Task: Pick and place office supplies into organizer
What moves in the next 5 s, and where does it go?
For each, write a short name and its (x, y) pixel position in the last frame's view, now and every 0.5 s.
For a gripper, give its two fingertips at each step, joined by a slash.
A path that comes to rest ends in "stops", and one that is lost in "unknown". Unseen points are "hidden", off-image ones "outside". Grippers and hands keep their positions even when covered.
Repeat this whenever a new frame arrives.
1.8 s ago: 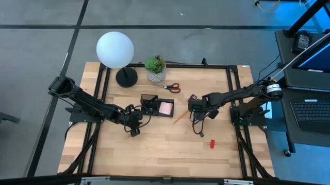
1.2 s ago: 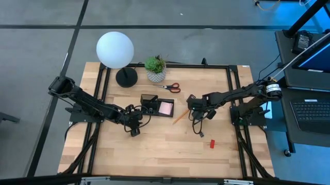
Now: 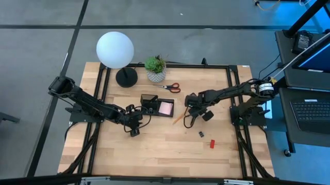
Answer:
robot's right gripper: (197, 112)/(194, 109) (196, 111)/(193, 108) (197, 110)/(194, 108) (198, 111)/(197, 108) (197, 111)/(196, 109) (196, 111)/(195, 109) (196, 112)/(195, 110) (196, 111)/(195, 110) (192, 111)/(192, 110) (192, 112)/(191, 111) (179, 93)/(178, 92)

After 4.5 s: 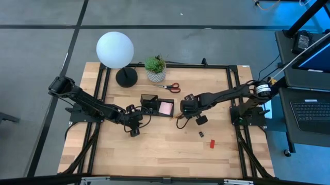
orange pencil: (183, 113) (178, 113) hidden hidden hidden hidden hidden hidden hidden (188, 121) (188, 121)
robot's left gripper: (141, 120)/(142, 123) (141, 124)/(141, 127) (138, 130)/(139, 133) (138, 131)/(138, 133) (138, 131)/(138, 133) (138, 131)/(138, 133) (138, 130)/(138, 133) (138, 130)/(138, 133) (137, 130)/(138, 133) (136, 132)/(137, 135) (138, 129)/(139, 132)
robot's right gripper: (192, 112)/(191, 111) (179, 93)/(178, 92) (168, 87)/(167, 86) (164, 90)/(163, 90) (162, 91)/(161, 91) (162, 93)/(161, 93) (161, 94)/(160, 94) (160, 96)/(157, 95) (159, 98)/(157, 95) (177, 107)/(176, 101) (186, 120)/(184, 115)

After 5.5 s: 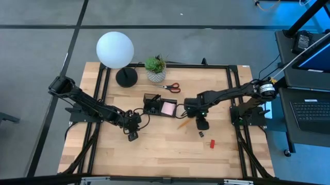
robot's right gripper: (198, 125)/(197, 120) (198, 116)/(197, 110) (197, 116)/(196, 110) (193, 116)/(192, 110) (197, 115)/(196, 109) (197, 115)/(196, 109) (197, 115)/(196, 110) (196, 115)/(195, 110) (194, 118)/(193, 112) (192, 118)/(192, 114) (192, 118)/(191, 117)

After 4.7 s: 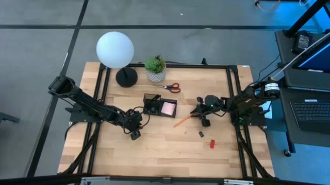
robot's right gripper: (192, 118)/(191, 115) (190, 120)/(190, 119) (187, 121)/(187, 120) (186, 120)/(186, 119) (186, 121)/(185, 118) (191, 121)/(190, 118) stops

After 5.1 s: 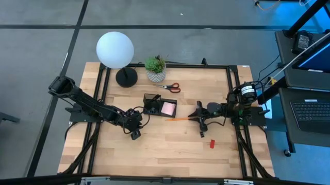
orange pencil: (179, 119) (179, 119) (179, 118) (179, 121) (178, 123) (176, 114) (171, 103) (158, 97) (155, 99) stops
robot's left gripper: (142, 125)/(142, 127) (142, 125)/(142, 127) (140, 128)/(141, 131) (140, 129)/(141, 131) (139, 130)/(140, 133) (138, 132)/(139, 134) stops
robot's right gripper: (189, 121)/(189, 118) (189, 120)/(189, 119) (189, 120)/(189, 119) (189, 123)/(188, 122) (187, 123)/(187, 122) (187, 121)/(187, 120) (183, 101)/(183, 100) (168, 95)/(167, 94) (162, 97)/(162, 97) (161, 97)/(160, 95) (172, 98)/(170, 94)

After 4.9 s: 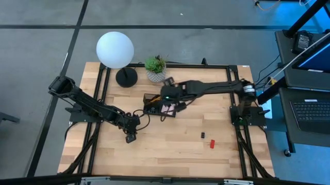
small black sharpener: (203, 135) hidden hidden hidden hidden hidden hidden hidden (177, 115) (160, 113) (153, 111)
robot's right gripper: (169, 96)/(167, 92) (193, 112)/(192, 107) (205, 132)/(208, 129) (205, 136)/(208, 134) (203, 137)/(205, 135) (203, 137)/(204, 136) (204, 136)/(204, 136) (198, 136)/(198, 136) (177, 116)/(177, 116) (159, 113)/(159, 113) (155, 111)/(155, 111)

